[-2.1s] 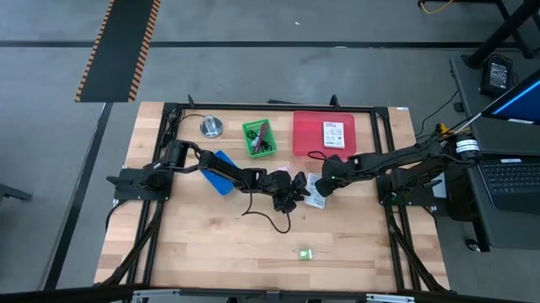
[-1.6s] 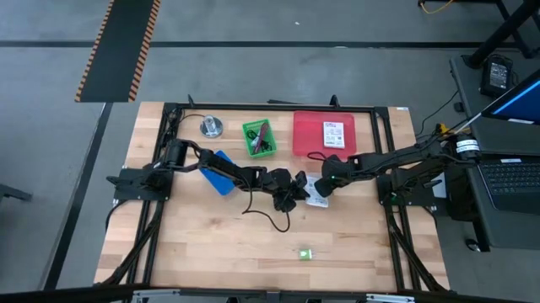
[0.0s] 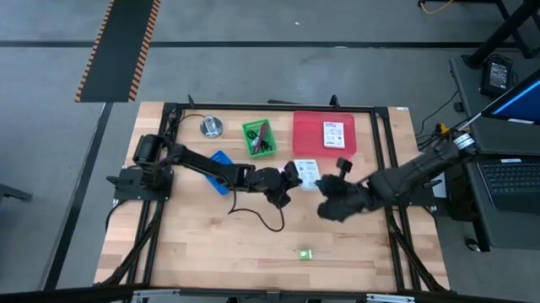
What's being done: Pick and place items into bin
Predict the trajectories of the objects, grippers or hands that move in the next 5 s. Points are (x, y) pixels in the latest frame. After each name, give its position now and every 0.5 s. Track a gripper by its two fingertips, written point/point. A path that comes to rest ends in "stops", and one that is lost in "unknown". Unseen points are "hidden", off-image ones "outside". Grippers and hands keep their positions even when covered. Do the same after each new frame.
white-labelled hard drive: (307, 174) (310, 160) (311, 153) (314, 152) (316, 151) (317, 150) (318, 151) (318, 151) (318, 152) (319, 150) (319, 146)
robot's left gripper: (302, 182)/(301, 183) (305, 169)/(304, 170) (305, 160)/(304, 161) (307, 157)/(306, 158) (309, 158)/(308, 159) (310, 159)/(309, 160) (310, 162)/(310, 163) (310, 159)/(309, 162) (305, 154)/(303, 159) (283, 164)/(283, 164) (278, 180)/(278, 180)
robot's right gripper: (316, 182)/(316, 182) (313, 191)/(313, 191) (317, 179)/(317, 179) (316, 181)/(319, 172) (316, 170)/(318, 163) (319, 168)/(321, 162) (320, 164)/(322, 159) (321, 161)/(321, 161) stops

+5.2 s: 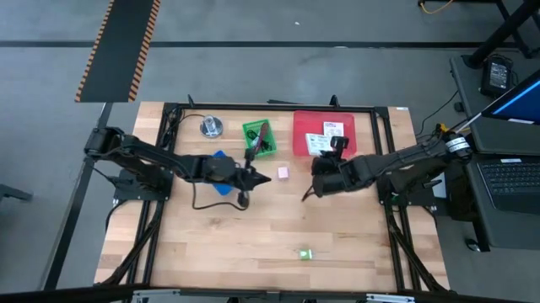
white-labelled hard drive: (320, 145) (316, 136) hidden hidden hidden hidden hidden hidden (308, 133) stops
robot's left gripper: (272, 179)/(272, 179) (259, 178)/(259, 178) (258, 178)/(258, 178) (258, 179)/(258, 179) (258, 179)/(258, 179) (258, 179)/(258, 179) (257, 180)/(257, 180) (257, 180)/(257, 180) (256, 189)/(256, 189) (256, 191)/(256, 191) (255, 195)/(255, 196)
robot's right gripper: (322, 154)/(322, 154) (316, 139)/(316, 139) (313, 133)/(313, 133) (310, 131)/(310, 131) (309, 133)/(309, 131) (310, 135)/(311, 130) (310, 141)/(311, 135) (304, 156)/(305, 153) (307, 192)/(307, 192) (316, 218)/(316, 218) (310, 244)/(310, 244)

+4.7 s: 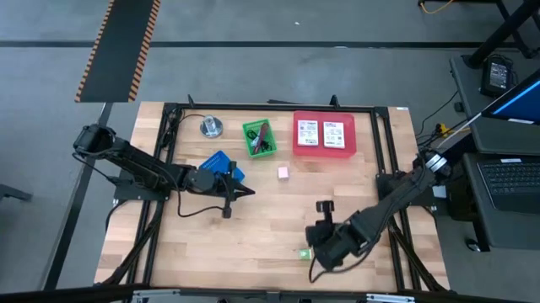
green charger cube: (305, 254) hidden hidden hidden hidden hidden hidden hidden hidden (284, 203) (275, 187)
robot's left gripper: (255, 193)/(255, 193) (255, 195)/(255, 196) (255, 196)/(255, 196) (255, 196)/(255, 196) (254, 196)/(254, 196) (254, 196)/(254, 196) (254, 196)/(254, 196) (254, 196)/(254, 196) (254, 196)/(254, 196) (258, 188)/(258, 192) (259, 179)/(259, 192)
robot's right gripper: (313, 230)/(313, 230) (310, 251)/(310, 251) (309, 255)/(308, 251) (307, 262)/(307, 248) (306, 264)/(306, 249) (307, 262)/(306, 248) (306, 258)/(306, 251) (301, 251)/(301, 244) (294, 231)/(293, 223) (282, 207)/(282, 199) (274, 191)/(274, 183)

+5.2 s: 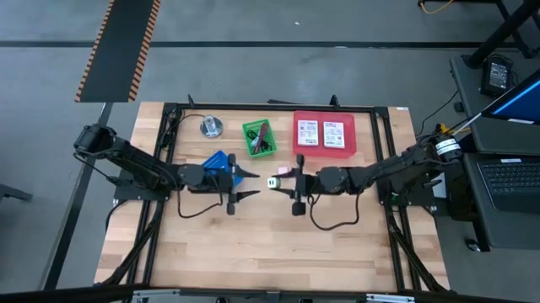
green charger cube: (273, 183) (272, 179) (272, 177) (272, 177) (272, 181) (272, 180) (272, 179) (271, 179) (264, 177) (253, 173) (242, 171)
robot's left gripper: (260, 177)/(260, 191) (266, 168)/(267, 181) (268, 170)/(267, 183) (269, 169)/(269, 182) (278, 173)/(277, 187) (278, 173)/(278, 186) (277, 173)/(277, 186) (277, 176)/(277, 185) (271, 174)/(271, 183) (260, 165)/(261, 175) (247, 166)/(249, 175)
robot's right gripper: (272, 187)/(272, 179) (270, 182)/(271, 174) (270, 182)/(271, 175) (270, 182)/(271, 174) (271, 184)/(271, 176) (270, 183)/(271, 175) (270, 182)/(270, 174) (270, 181)/(270, 174) (269, 183)/(270, 171) (274, 178)/(275, 167) (277, 176)/(277, 175)

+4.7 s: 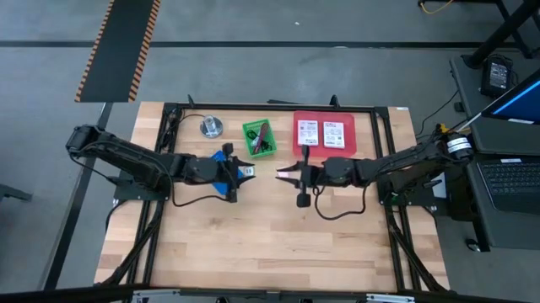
green charger cube: (248, 171) (236, 172) hidden hidden hidden hidden hidden hidden hidden hidden hidden
robot's left gripper: (255, 167)/(256, 175) (241, 167)/(243, 175) (234, 165)/(236, 173) (223, 161)/(227, 167) (222, 164)/(225, 170) (220, 160)/(225, 170) (227, 164)/(230, 173) (240, 161)/(241, 170) (242, 173)/(242, 181) (242, 180)/(241, 189) (242, 181)/(241, 189)
robot's right gripper: (276, 176)/(277, 171) (274, 181)/(274, 181) (270, 182)/(270, 182) (270, 182)/(270, 182) (270, 181)/(270, 181) (271, 181)/(271, 181) (271, 181)/(271, 181) (270, 185)/(271, 178) (276, 188)/(277, 174) (286, 185)/(289, 171) (282, 185)/(290, 174)

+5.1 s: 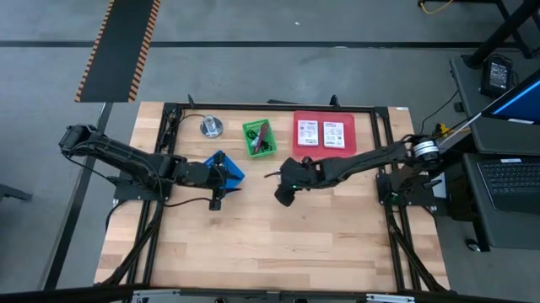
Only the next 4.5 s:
pink charger cube: (283, 173) hidden hidden hidden hidden hidden hidden (272, 187) (278, 193) (282, 194)
robot's left gripper: (242, 181)/(241, 189) (241, 181)/(241, 189) (240, 181)/(240, 189) (240, 181)/(240, 189) (240, 181)/(240, 189) (240, 181)/(240, 189) (240, 181)/(239, 189) (240, 182)/(240, 191) (246, 192)/(245, 201) (259, 194)/(259, 202)
robot's right gripper: (280, 185)/(288, 175) (278, 175)/(289, 169) (279, 177)/(290, 172) (280, 177)/(292, 172) (283, 175)/(292, 171) (283, 177)/(290, 172) (272, 179)/(276, 171) (269, 193)/(272, 184) (277, 201)/(279, 192) (281, 200)/(282, 190)

